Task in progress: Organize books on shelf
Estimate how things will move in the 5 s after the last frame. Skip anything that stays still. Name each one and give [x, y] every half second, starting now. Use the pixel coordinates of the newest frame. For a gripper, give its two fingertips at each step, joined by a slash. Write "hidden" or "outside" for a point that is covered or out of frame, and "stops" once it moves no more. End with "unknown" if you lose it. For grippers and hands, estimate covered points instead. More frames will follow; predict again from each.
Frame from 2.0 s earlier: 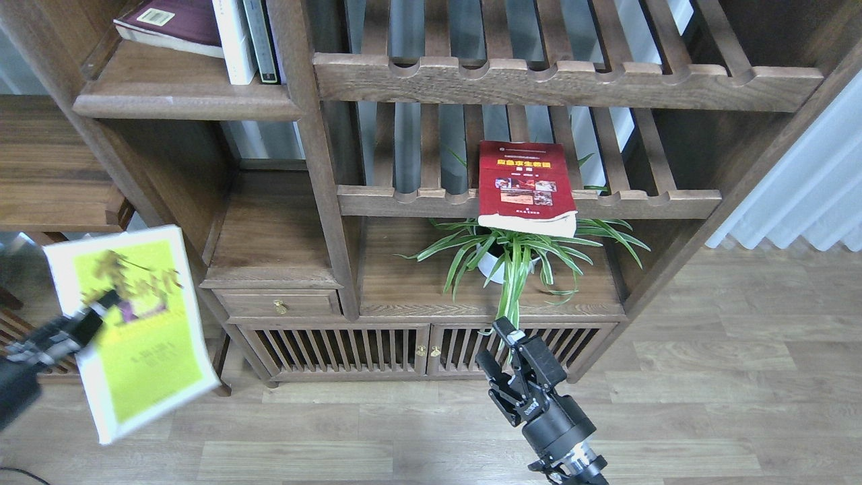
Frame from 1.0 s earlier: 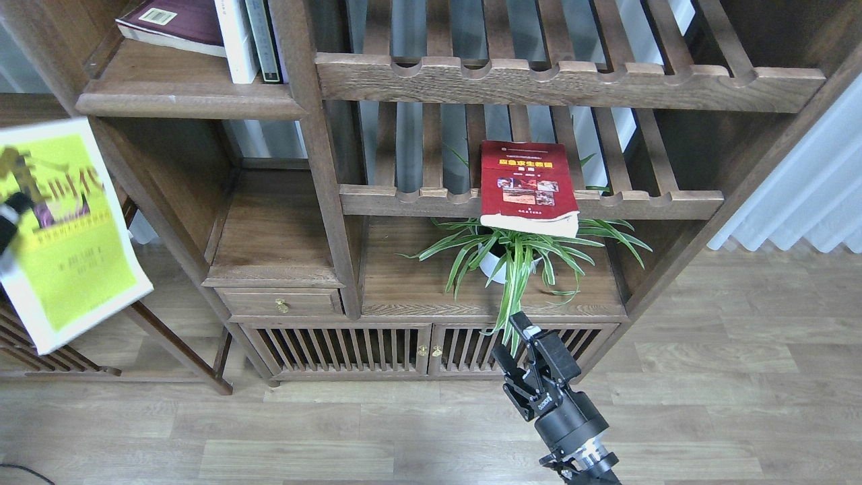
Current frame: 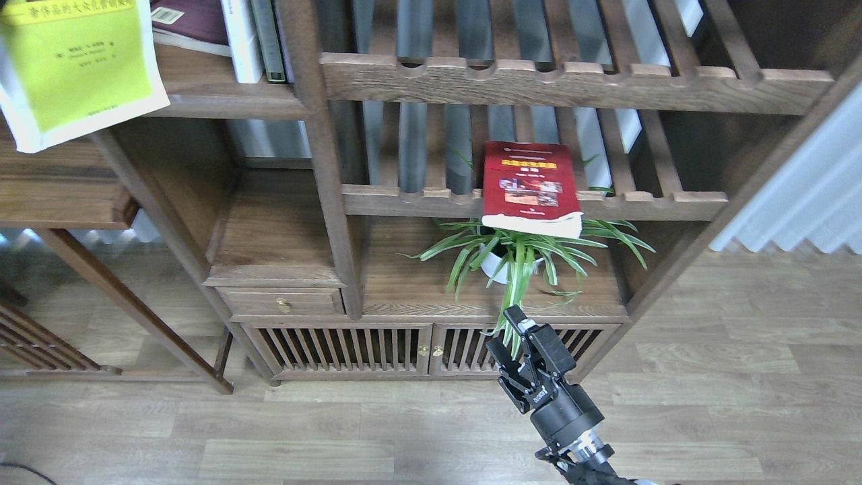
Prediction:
yellow-green book: [71, 38] [67, 26] [62, 14] [99, 9] [139, 3] [162, 4] [185, 7] [195, 11] [206, 13] [199, 10] [195, 10]

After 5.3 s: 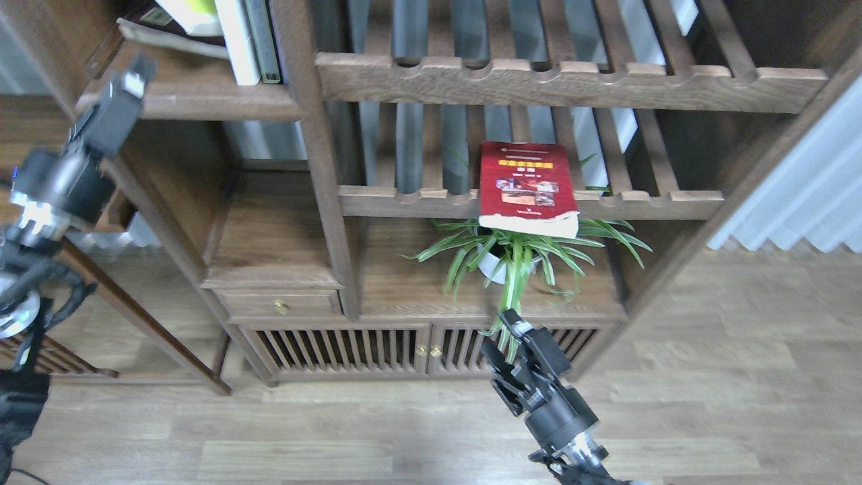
robot's left gripper: outside/[169, 41] [164, 146]/[226, 194] [134, 207]/[196, 246] [125, 235]/[186, 271] [125, 239]/[186, 275] [124, 237]/[185, 274] [120, 235]/[182, 271] [118, 235]/[181, 271] [111, 234]/[175, 270] [109, 233]/[173, 268] [98, 232]/[164, 266]
robot's right gripper: [518, 316]/[470, 338] [509, 317]/[460, 341] [487, 284]/[439, 311] [484, 275]/[440, 299] [497, 228]/[452, 247] [516, 219]/[474, 231] [534, 205]/[498, 212] [530, 208]/[500, 213] [516, 204]/[513, 205] [514, 194]/[511, 195] [499, 195]/[497, 195]

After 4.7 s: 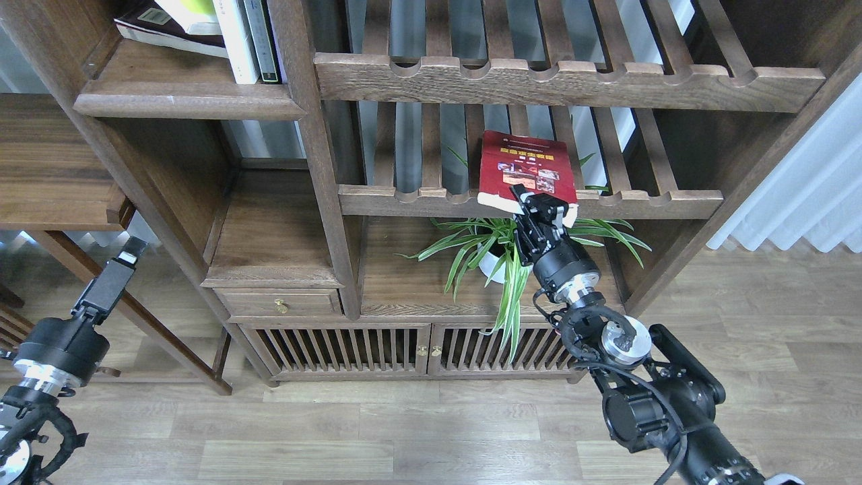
red book: [527, 178] [512, 183] [497, 192] [469, 245] [444, 291] [419, 327] [396, 363] [382, 378] [373, 388] [381, 392] [376, 397]
robot's left gripper: [103, 232]/[168, 267] [95, 233]/[162, 266] [95, 258]/[161, 289] [93, 281]/[159, 306] [143, 297]/[203, 322] [175, 298]/[232, 324] [220, 301]/[274, 331] [275, 324]/[323, 359] [317, 342]/[357, 375] [364, 369]/[366, 370] [374, 373]/[374, 373]
robot's right gripper: [510, 193]/[508, 194] [492, 198]/[489, 199] [484, 222]/[482, 222] [463, 275]/[461, 276] [439, 332]/[437, 334] [415, 358]/[413, 361] [398, 389]/[396, 391] [385, 408]/[383, 411] [375, 420]/[372, 423] [370, 428]/[367, 431] [368, 429]/[360, 441]

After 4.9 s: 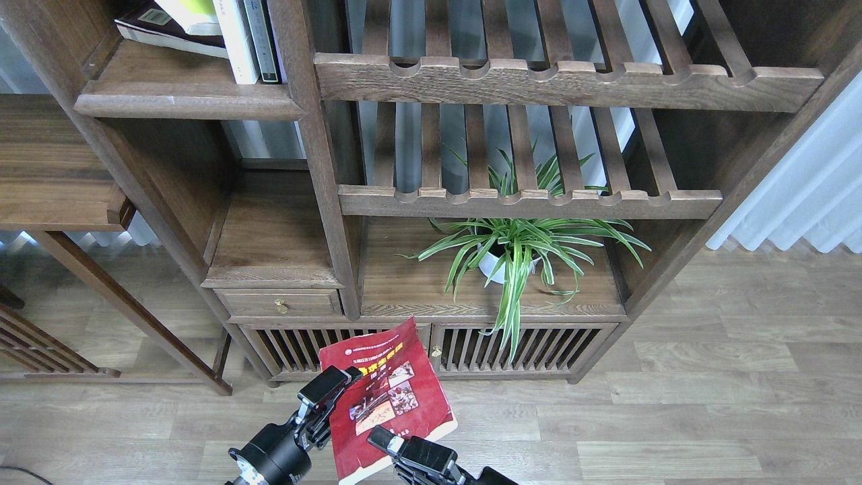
red book: [385, 400] [318, 378] [252, 356] [188, 310] [136, 268] [74, 219] [46, 158] [34, 74] [29, 28] [34, 14] [46, 4]
robot's left gripper: [373, 373]/[374, 373] [357, 369]/[357, 369] [277, 344]/[277, 345] [167, 276]/[168, 277] [128, 234]/[129, 235] [59, 188]/[60, 189] outside outside outside outside outside
robot's right gripper: [367, 431]/[361, 439] [388, 413]/[348, 478] [397, 391]/[359, 454] [401, 384]/[363, 446] [407, 379]/[369, 439] stops

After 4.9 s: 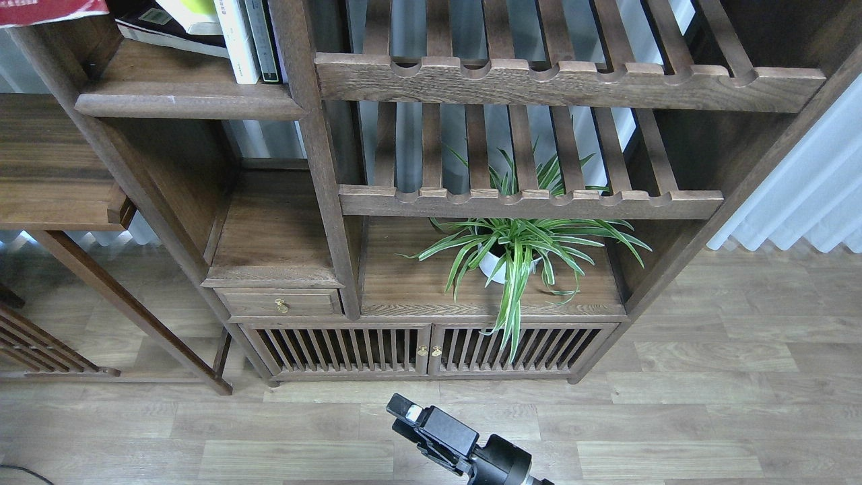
yellow-green book: [193, 11] [193, 11] [193, 11] [193, 11] [193, 11] [193, 11] [193, 11] [193, 11] [183, 11] [172, 13] [167, 13]
red book: [46, 4] hidden hidden hidden hidden hidden hidden hidden [190, 8] [189, 13] [180, 16]
robot's right gripper: [408, 379]/[370, 438] [408, 379]/[370, 439] [408, 379]/[370, 439] [411, 377]/[373, 435] [412, 376]/[374, 434] [412, 376]/[374, 434] [414, 376]/[376, 433] [417, 372]/[379, 429] [418, 372]/[379, 429] [426, 365]/[386, 420] [446, 345]/[405, 395]

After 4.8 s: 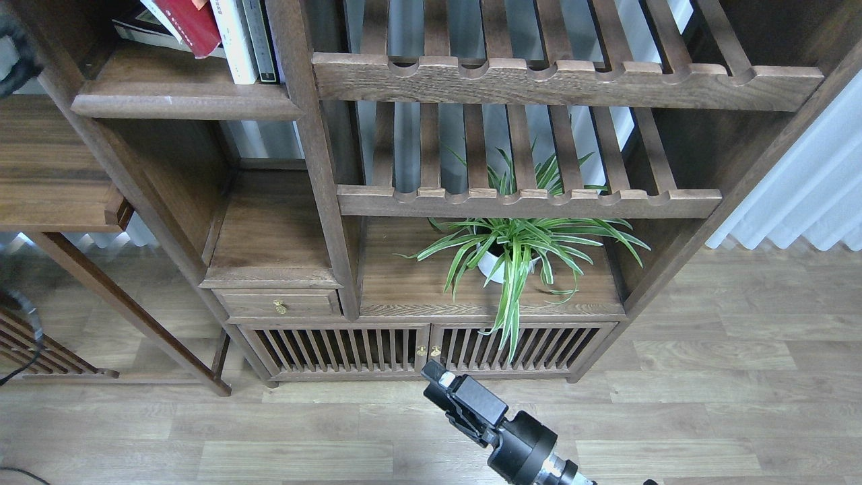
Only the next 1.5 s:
red book: [185, 16] [174, 15] [163, 14] [155, 13]
robot's left gripper: outside outside outside outside/[100, 49]
robot's right gripper: [439, 353]/[398, 405] [452, 335]/[409, 383] [463, 301]/[418, 348] [462, 286]/[417, 333]

